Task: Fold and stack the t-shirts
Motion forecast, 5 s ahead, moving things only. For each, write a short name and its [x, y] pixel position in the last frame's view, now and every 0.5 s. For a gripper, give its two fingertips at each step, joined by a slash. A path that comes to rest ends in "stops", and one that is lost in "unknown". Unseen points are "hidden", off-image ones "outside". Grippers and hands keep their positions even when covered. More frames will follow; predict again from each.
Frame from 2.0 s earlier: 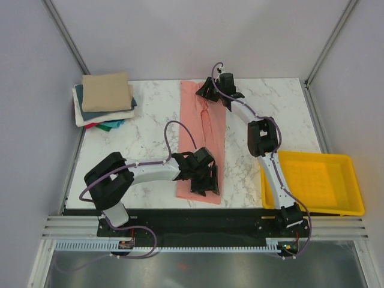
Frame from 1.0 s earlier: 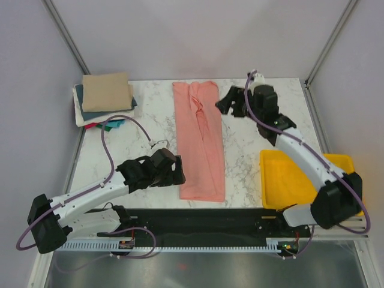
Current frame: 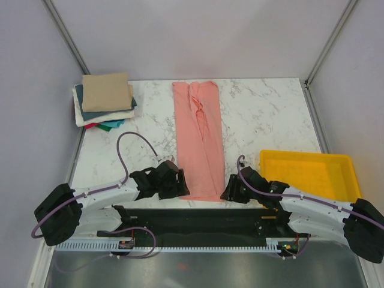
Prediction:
salmon pink t-shirt: [200, 141] [200, 141] [200, 142] [200, 142] [202, 146] [198, 131] [198, 128] [198, 126] stops
robot's left gripper: [174, 195]/[189, 192] [183, 192]/[187, 191] [173, 199]/[181, 197] [176, 199]/[185, 197] [190, 203]/[190, 203] [185, 173]/[185, 173] [178, 146]/[178, 146] [178, 135]/[178, 135] [176, 129]/[176, 129] [174, 117]/[178, 115] [168, 122]/[174, 120]
robot's right gripper: [221, 198]/[228, 199] [223, 198]/[223, 198] [227, 199]/[227, 199] [226, 199]/[226, 199] [232, 201]/[232, 201] [227, 170]/[227, 170] [225, 134]/[225, 134] [221, 126]/[221, 126] [217, 120]/[217, 120] [212, 112]/[222, 112] [221, 122]/[232, 124]

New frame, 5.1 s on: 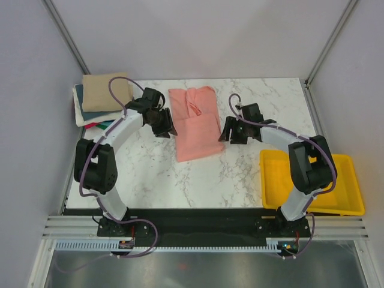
salmon pink t-shirt: [197, 124] [196, 124] [196, 126] [196, 126] [196, 126] [200, 134] [201, 148] [202, 148] [201, 145] [201, 142] [202, 139]
robot's left gripper: [170, 136]/[176, 134] [170, 148]/[176, 146] [171, 169]/[177, 167] [173, 165]/[181, 161] [177, 161]/[179, 160] [178, 163]/[178, 163] [174, 164]/[174, 164] [177, 150]/[177, 150] [175, 128]/[175, 128] [179, 120]/[179, 120] [168, 109]/[177, 104]
robot's right gripper: [220, 140]/[231, 142] [217, 148]/[224, 150] [220, 154]/[220, 154] [220, 154]/[220, 154] [219, 155]/[219, 155] [223, 163]/[223, 163] [228, 165]/[228, 165] [230, 154]/[230, 154] [225, 135]/[225, 135] [221, 127]/[224, 128] [231, 107]/[241, 110]

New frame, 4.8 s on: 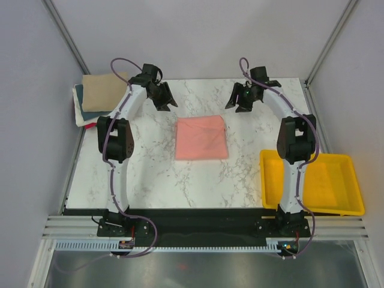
salmon pink t-shirt: [202, 139] [202, 139] [202, 139] [202, 139] [198, 137] [171, 122] [144, 103] [125, 87] [115, 87] [108, 91] [99, 89]
robot's left gripper: [171, 110]/[178, 106] [165, 127]/[178, 121] [169, 131]/[180, 125] [174, 128]/[184, 124] [184, 127]/[184, 127] [170, 100]/[170, 100] [137, 78]/[137, 78] [118, 66]/[118, 66] [98, 63]/[98, 63] [89, 72]/[89, 72] [74, 76]/[74, 76]
robot's right gripper: [226, 108]/[235, 111] [215, 116]/[221, 117] [211, 124]/[216, 128] [211, 113]/[216, 117] [213, 147]/[217, 150] [218, 169]/[221, 172] [217, 170]/[220, 174] [217, 170]/[220, 174] [216, 170]/[219, 175] stops

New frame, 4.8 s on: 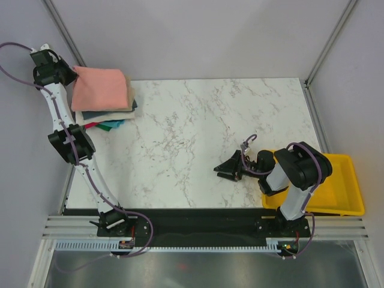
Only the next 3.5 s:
robot's left gripper: [76, 76]/[76, 76] [77, 84]/[80, 82] [67, 92]/[83, 82] [43, 89]/[60, 76] [84, 106]/[104, 94] [112, 149]/[130, 142] [109, 156]/[126, 149] [122, 142]/[141, 139]
robot's right gripper: [214, 170]/[217, 174] [214, 169]/[216, 174] [214, 169]/[216, 174] [212, 170]/[215, 175] [212, 169]/[216, 175] [209, 171]/[214, 171] [204, 170]/[210, 167] [203, 171]/[210, 168]

